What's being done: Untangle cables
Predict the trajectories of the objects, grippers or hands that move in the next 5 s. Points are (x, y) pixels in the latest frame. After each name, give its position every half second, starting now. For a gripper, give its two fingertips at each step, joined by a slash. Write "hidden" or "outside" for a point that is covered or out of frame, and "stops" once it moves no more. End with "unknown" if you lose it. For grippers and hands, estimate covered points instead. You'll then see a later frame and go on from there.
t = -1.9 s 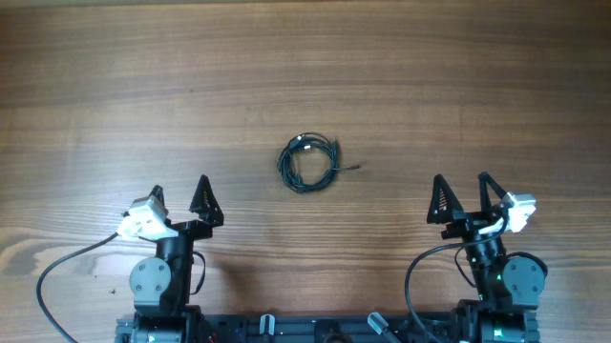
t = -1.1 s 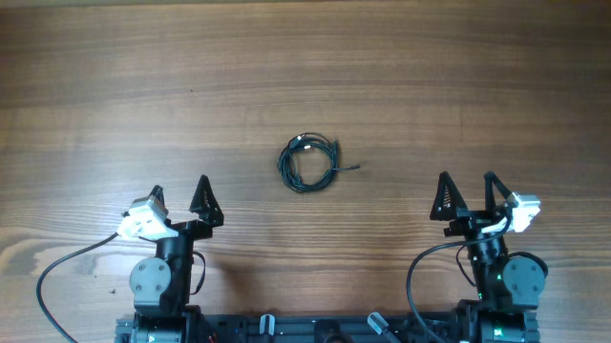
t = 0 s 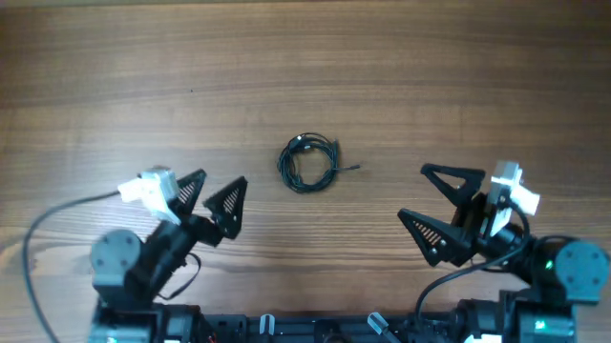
thin black cable: (313, 165) (313, 165) (313, 165) (313, 165) (313, 165) hidden hidden hidden (317, 101) (318, 106) (329, 132)
black USB cable: (307, 164) (307, 164) (307, 164) (307, 164) (307, 164) (307, 164) (307, 164) hidden (317, 101) (318, 111) (329, 151)
thin black cable: (307, 162) (307, 162) (307, 162) (307, 162) (307, 162) hidden hidden hidden (317, 107) (318, 116) (325, 151)
robot's left gripper: (204, 172)/(242, 179) (195, 192)/(237, 178) (172, 169)/(221, 149) (157, 169)/(202, 150) (153, 184)/(186, 163) (153, 175)/(185, 154) (152, 180)/(186, 158) (151, 182)/(186, 160) (161, 183)/(193, 163) (280, 165)/(306, 177) (294, 143)/(328, 161)
robot's right gripper: (402, 211)/(423, 167) (376, 198)/(381, 159) (335, 93)/(363, 73) (403, 150)/(456, 147) (311, 162)/(350, 138) (299, 189)/(325, 157) (295, 198)/(316, 171) (308, 189)/(309, 189) (314, 96)/(315, 95) (322, 99)/(322, 98) (335, 130)/(335, 129)

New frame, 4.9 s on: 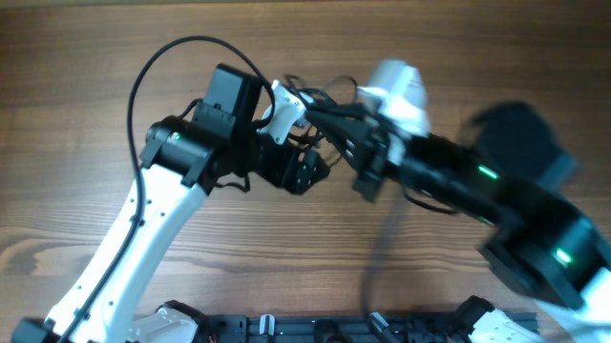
thin black cable: (320, 112) (365, 210) (347, 141) (347, 129) (394, 125) (440, 121) (535, 133) (582, 129) (386, 152) (485, 105) (565, 133)
black USB cable: (320, 124) (368, 257) (355, 171) (355, 162) (316, 152) (277, 141) (229, 155) (234, 156) (284, 154) stops
thin black cable: (320, 129) (344, 240) (339, 171) (334, 152) (281, 153) (228, 154) (160, 170) (164, 183) (248, 186) (254, 186) (256, 187)
robot's left gripper: (295, 151)/(328, 173) (286, 156)/(321, 161) (292, 148)/(328, 145) (325, 148)/(342, 131) (336, 145)/(336, 144) (252, 147)/(252, 147) (149, 170)/(150, 170) (174, 165)/(174, 165) (261, 174)/(262, 174) (270, 177)/(270, 177) (269, 177)/(270, 177)
robot's right gripper: (309, 109)/(309, 108) (379, 154)/(379, 153) (349, 95)/(350, 95) (331, 72)/(332, 72) (360, 62)/(361, 62) (510, 51)/(511, 51) outside outside (390, 81)/(391, 81) (499, 8)/(500, 8) outside

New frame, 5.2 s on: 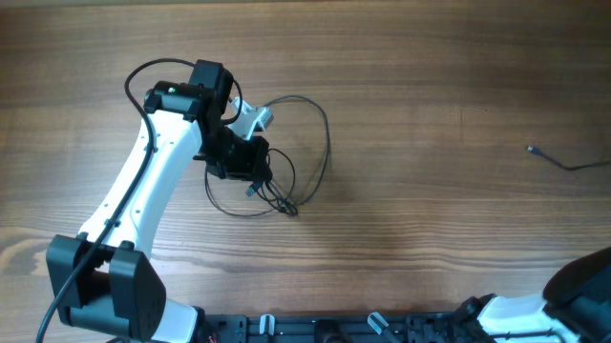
thin black cable: (592, 164) (594, 151) stops
black USB cable: (288, 156) (288, 156) (285, 153) (281, 150) (279, 148) (279, 147) (279, 147) (279, 147) (279, 147) (285, 145) (330, 112)
thin black cable: (256, 187) (256, 187) (247, 183) (239, 180) (232, 177) (233, 176) (233, 174) (234, 173) (234, 173) (252, 182) (350, 183)
robot's left gripper: (269, 177)/(269, 178) (269, 178)/(269, 178) (270, 175)/(270, 175) (252, 149)/(279, 144) (174, 173)/(221, 155) (173, 163)/(220, 146) (173, 163)/(220, 146) (175, 163)/(222, 146) (175, 164)/(222, 147) (175, 165)/(222, 147) (261, 169)/(287, 169)
robot's right gripper: outside outside outside (410, 96)/(447, 106) (340, 138)/(375, 120) (303, 169)/(327, 142) (298, 153)/(336, 174) (269, 159)/(307, 175) (269, 160)/(307, 170) (290, 166)/(291, 166) (355, 82)/(356, 82)

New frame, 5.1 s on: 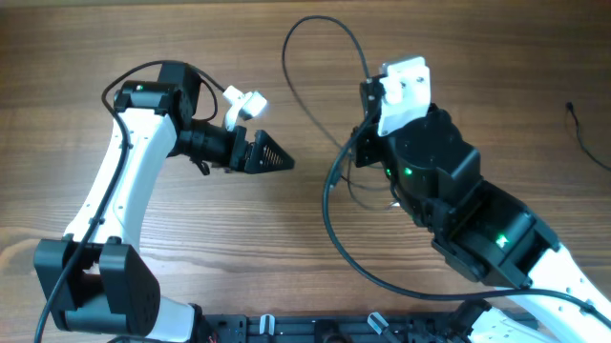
black USB cable: (339, 105) (385, 106) (449, 83) (458, 130) hidden (597, 118) (603, 155) (602, 162) stops
robot's left gripper: (272, 165)/(292, 165) (309, 175)/(321, 181) (317, 188)/(335, 206) (313, 188)/(332, 206) (296, 196)/(322, 211) (295, 197)/(321, 212) (294, 198)/(322, 212) (294, 198)/(322, 212) (278, 181)/(312, 194) (183, 155)/(227, 138) (188, 156)/(232, 138)
robot's right gripper: (363, 83)/(364, 82) (371, 48)/(372, 48) outside outside outside outside outside (603, 93)/(575, 136) (433, 89)/(466, 85) (357, 180)/(367, 149) (361, 183)/(369, 146)

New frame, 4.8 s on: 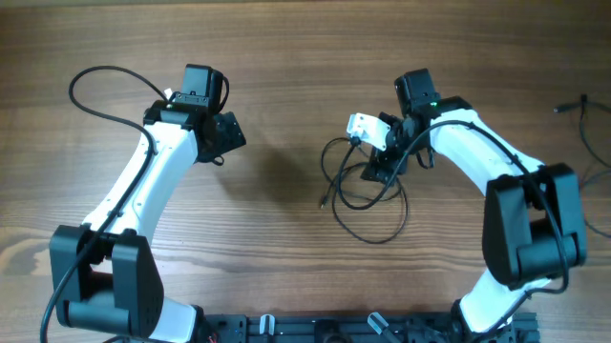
thin black cable: (366, 189) (361, 197) (467, 201) (590, 204) (601, 195) hidden hidden hidden (598, 176) stops
robot's left gripper: (187, 156)/(230, 138) (189, 156)/(233, 138) (192, 157)/(235, 139) (193, 157)/(236, 139) (195, 158)/(238, 141) (195, 158)/(239, 141) (195, 158)/(239, 141) (195, 158)/(239, 141) (195, 161)/(238, 144) (170, 164)/(219, 145) (120, 251)/(173, 238)
robot's right gripper: (364, 176)/(372, 139) (342, 189)/(346, 157) (363, 115)/(363, 115) outside outside (539, 185)/(545, 231) (568, 246)/(568, 248) (584, 213)/(583, 214) (581, 137)/(583, 143) (477, 128)/(523, 105) outside/(440, 282)

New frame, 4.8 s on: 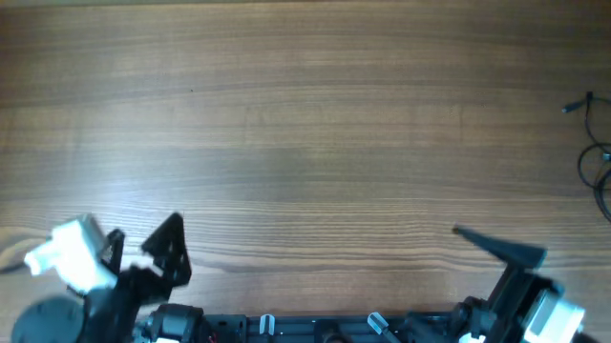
robot's left gripper: (124, 228)/(178, 213) (123, 263)/(176, 249) (125, 271)/(178, 256) stops
robot's right gripper: (408, 314)/(456, 232) outside/(494, 292) (446, 341)/(508, 289) (454, 332)/(519, 285) (454, 332)/(519, 285) (426, 301)/(475, 264) (439, 284)/(492, 260) (448, 227)/(514, 189) (425, 190)/(490, 163) (429, 178)/(478, 169) (429, 179)/(477, 172)

